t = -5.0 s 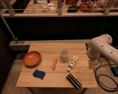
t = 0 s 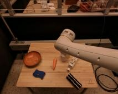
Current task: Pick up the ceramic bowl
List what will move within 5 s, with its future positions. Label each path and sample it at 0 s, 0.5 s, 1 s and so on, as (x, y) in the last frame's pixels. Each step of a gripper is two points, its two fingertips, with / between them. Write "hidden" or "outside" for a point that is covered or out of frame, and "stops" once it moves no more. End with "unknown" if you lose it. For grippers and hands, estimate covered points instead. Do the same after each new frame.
robot's right gripper: (68, 57)/(59, 46) (66, 56)/(56, 46) (64, 55)/(54, 46) (62, 55)/(51, 46) (59, 54)/(47, 46) (56, 54)/(44, 47) (53, 53)/(41, 47) (51, 53)/(38, 48) (49, 53)/(36, 49) (47, 53)/(35, 49) (46, 54)/(34, 50)

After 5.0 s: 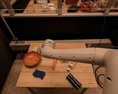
robot's right gripper: (46, 54)/(34, 50) (45, 54)/(32, 50) (44, 54)/(31, 51) (43, 54)/(30, 51) (42, 54)/(30, 51) (41, 54)/(29, 52) (40, 55)/(28, 52) (38, 55)/(26, 53) (37, 55)/(25, 54) (35, 55)/(25, 54) (31, 55)/(27, 55)

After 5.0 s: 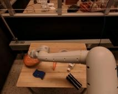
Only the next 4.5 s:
robot's right gripper: (31, 55)/(27, 55) (30, 55)/(26, 55) (28, 54)/(25, 54) (28, 54)/(23, 54) (26, 54)/(22, 54) (25, 54)/(21, 54) (26, 55)/(20, 55) (24, 55)/(20, 56) (23, 55)/(21, 55) (27, 54)/(21, 54)

